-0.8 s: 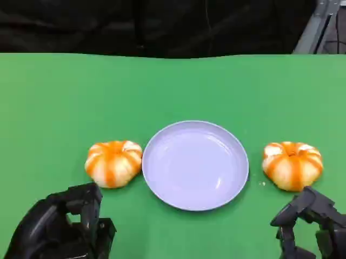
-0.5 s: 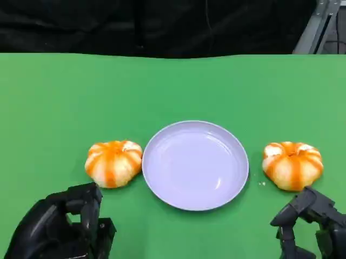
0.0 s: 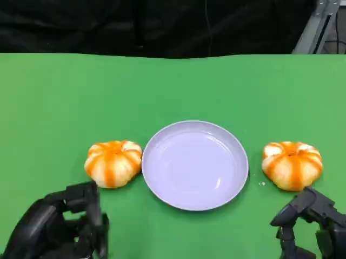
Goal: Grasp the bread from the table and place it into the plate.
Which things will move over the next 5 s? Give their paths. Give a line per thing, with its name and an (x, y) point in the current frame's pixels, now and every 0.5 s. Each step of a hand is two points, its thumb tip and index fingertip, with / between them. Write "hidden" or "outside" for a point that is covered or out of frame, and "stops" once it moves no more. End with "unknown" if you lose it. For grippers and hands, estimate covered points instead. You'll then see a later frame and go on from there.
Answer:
orange striped bread roll: (114, 163) (114, 163) (114, 163) (114, 163) (114, 163) (114, 163) (114, 163) (115, 162) (118, 146) (133, 128) (160, 132)
left robot hand: (105, 221)/(98, 227) (129, 242)/(135, 184) (127, 216)/(132, 159) (125, 190)/(130, 133) (124, 191)/(128, 139) (119, 190)/(124, 145) (120, 189)/(126, 147) (123, 184)/(127, 148) (126, 167)/(125, 133) (140, 149)/(138, 115) (165, 153)/(166, 120)

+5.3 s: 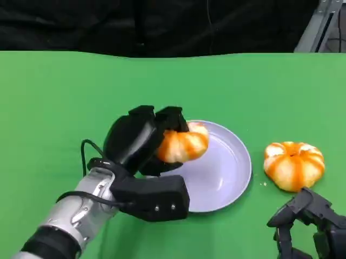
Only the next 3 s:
orange striped bread roll: (180, 142) (189, 159) (188, 166) (184, 171) stops
left robot hand: (183, 164)/(188, 131) (181, 181)/(200, 145) (184, 181)/(199, 130) (179, 180)/(185, 121) (135, 197)/(133, 166) (95, 225)/(80, 220) (86, 246)/(64, 240)

